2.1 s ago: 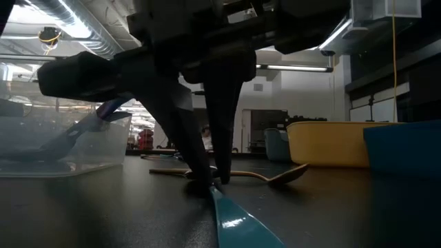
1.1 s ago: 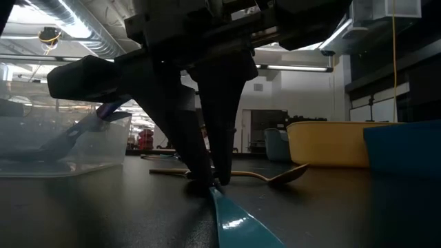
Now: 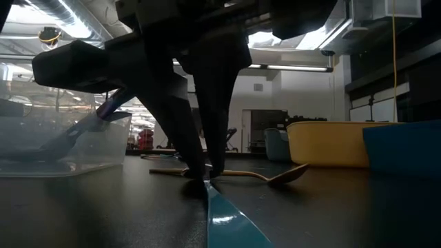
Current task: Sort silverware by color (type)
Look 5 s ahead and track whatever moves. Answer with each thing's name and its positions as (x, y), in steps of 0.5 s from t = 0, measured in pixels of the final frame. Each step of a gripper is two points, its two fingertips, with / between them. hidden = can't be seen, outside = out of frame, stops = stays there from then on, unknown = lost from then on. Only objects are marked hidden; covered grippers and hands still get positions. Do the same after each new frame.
teal-handled spoon: (225, 210) (225, 210) (233, 211) (238, 212) (230, 212) (221, 211) (182, 210) (205, 142) (238, 74) hidden hidden
robot's left gripper: (204, 172)/(216, 170) (204, 173)/(216, 170) (208, 183)/(220, 181) (209, 181)/(221, 179) (203, 187)/(215, 185) (204, 186)/(215, 184) (194, 203)/(203, 203) (221, 181)/(222, 181) (245, 63)/(245, 63) outside outside
robot's right gripper: outside outside outside outside outside outside outside outside outside outside (392, 53)/(393, 55)

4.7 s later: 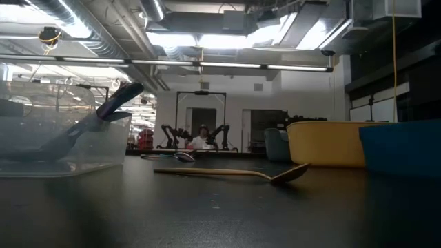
robot's right gripper: (438, 50)/(437, 52) (373, 61)/(374, 62) (355, 68)/(357, 69) (349, 64)/(351, 65) (344, 60)/(347, 62) (332, 60)/(336, 63) (325, 61)/(330, 64) (323, 59)/(328, 63) (297, 41)/(299, 50) (265, 65)/(269, 72) (238, 127)/(243, 131)

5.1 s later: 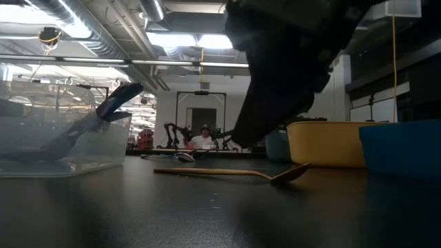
gold spoon: (238, 174) (238, 174) (237, 174) (236, 172) (246, 133) (280, 75) (325, 22) (381, 48) hidden hidden hidden
robot's right gripper: (234, 137)/(239, 140) (237, 174)/(243, 173) (238, 180)/(242, 179) (239, 178)/(239, 178) (247, 148)/(247, 148) (285, 43)/(285, 43) outside (433, 36)/(433, 36) outside outside outside

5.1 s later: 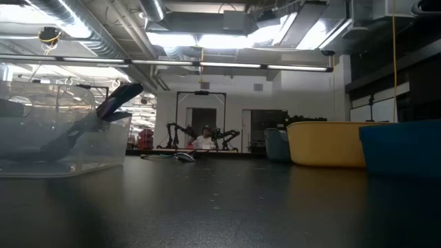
robot's left gripper: outside (161, 13)/(168, 6) (171, 44)/(174, 41) (177, 58)/(179, 56) (182, 66)/(183, 65) (184, 98)/(183, 98) (174, 117)/(172, 117) (174, 132)/(172, 132) (176, 138)/(174, 138) (165, 153)/(163, 155) (170, 151)/(167, 152)
robot's right gripper: outside outside outside outside (407, 8)/(406, 11) (369, 33)/(370, 33) (354, 45)/(355, 44) (348, 45)/(349, 44) stops

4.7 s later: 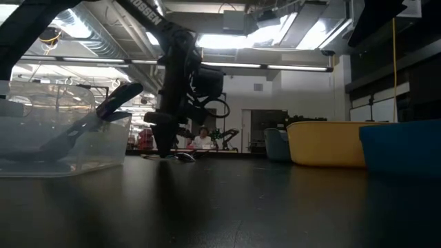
teal-handled spoon: (172, 157) (173, 157) (174, 156) (176, 156) (182, 123) (189, 90) (175, 51) (131, 4) hidden hidden hidden
robot's left gripper: (165, 154)/(163, 155) (171, 150)/(169, 152) (176, 159)/(174, 161) (179, 159)/(179, 159) (208, 136)/(208, 136) (211, 94)/(211, 94) (187, 56)/(187, 55) (164, 3)/(164, 3) outside outside outside
robot's right gripper: (347, 45)/(348, 44) (347, 45)/(348, 44) (347, 45)/(348, 44) (347, 45)/(347, 44) (347, 45)/(347, 43) (343, 40)/(341, 37) (338, 35)/(336, 31) (310, 44)/(310, 41) (261, 47)/(261, 46) (242, 38)/(243, 40) (242, 39)/(243, 41)

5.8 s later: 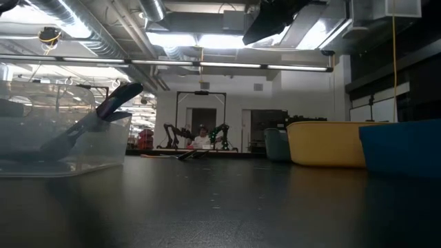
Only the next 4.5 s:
robot's left gripper: outside outside outside outside outside outside outside (65, 21)/(76, 14) (99, 34)/(108, 30) (84, 25)/(92, 19)
robot's right gripper: (242, 39)/(243, 41) (242, 39)/(243, 41) (242, 39)/(243, 41) (242, 39)/(243, 41) (242, 39)/(243, 41) (242, 39)/(243, 41) (242, 39)/(243, 41) (227, 22)/(228, 25) (207, 27)/(209, 30) (169, 51)/(171, 53)

